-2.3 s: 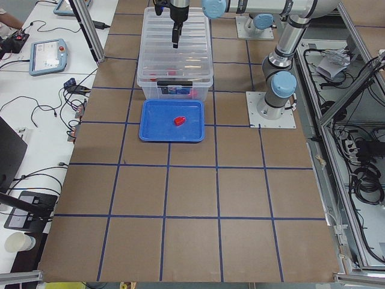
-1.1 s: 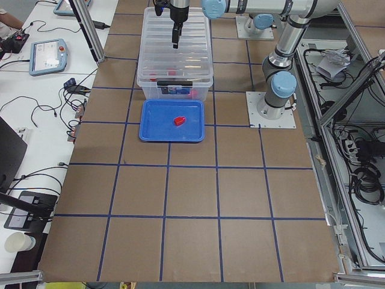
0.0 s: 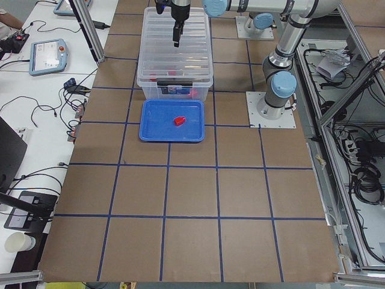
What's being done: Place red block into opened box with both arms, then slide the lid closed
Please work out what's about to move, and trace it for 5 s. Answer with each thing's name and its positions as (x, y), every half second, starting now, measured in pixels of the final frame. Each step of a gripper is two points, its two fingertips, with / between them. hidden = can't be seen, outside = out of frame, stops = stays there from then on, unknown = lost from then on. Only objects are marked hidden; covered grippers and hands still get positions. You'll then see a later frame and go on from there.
red block: (179, 121) (179, 121) (179, 121) (179, 121) (179, 121) (179, 121) (179, 121) (179, 121) (178, 116) (177, 109) (175, 100)
clear ribbed plastic lid: (176, 43) (176, 43) (176, 43) (176, 43) (176, 43) (176, 43) (176, 39) (176, 35) (176, 31) (176, 26) (177, 22)
robot's left gripper: (177, 48)/(180, 36) (177, 51)/(180, 39) (176, 85)/(174, 71) (176, 111)/(172, 98) (179, 120)/(175, 107) (182, 123)/(176, 111) (183, 126)/(177, 113) (182, 127)/(175, 115) (181, 126)/(177, 118) (180, 121)/(178, 116) (174, 102)/(172, 97)
robot's right gripper: (174, 3)/outside (171, 9)/(175, 1) (171, 10)/(174, 2) (170, 9)/(173, 1) (170, 11)/(174, 3) (171, 12)/(174, 5) (171, 11)/(174, 4) (170, 7)/outside (170, 3)/outside (170, 1)/outside outside

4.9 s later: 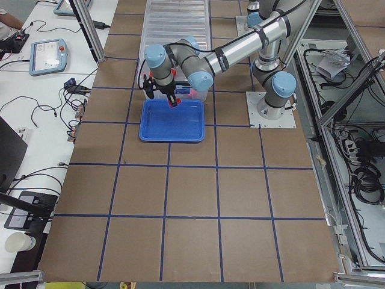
red block: (175, 102) (175, 82) (176, 63) (177, 67) (178, 70) (178, 74) (179, 77) (179, 80) stops
robot's left gripper: (175, 106)/(173, 101) (173, 74)/(172, 69) (175, 68)/(175, 63) (175, 73)/(174, 68) (177, 73)/(176, 69) (177, 78)/(176, 73) (177, 82)/(177, 77) (178, 84)/(178, 79) (174, 82)/(174, 74) (171, 75)/(171, 63) (171, 58)/(171, 45)
robot's right gripper: (171, 0)/outside outside outside outside outside outside stops

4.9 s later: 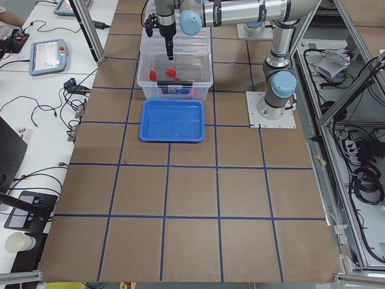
clear ribbed plastic lid: (177, 22) (177, 22) (177, 22) (177, 22) (177, 22) (177, 22) (177, 25) (176, 31) (176, 38) (176, 40) (176, 42)
robot's left gripper: (171, 60)/(170, 48) (176, 46)/(175, 33) (176, 42)/(178, 30) stops
robot's right gripper: outside outside outside outside outside outside outside (177, 2)/outside (176, 7)/outside stops

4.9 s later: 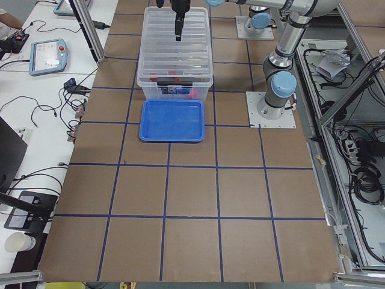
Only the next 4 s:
robot's right gripper: (177, 9)/(179, 0) (177, 9)/(179, 1) (176, 9)/(178, 1) outside outside outside outside outside outside

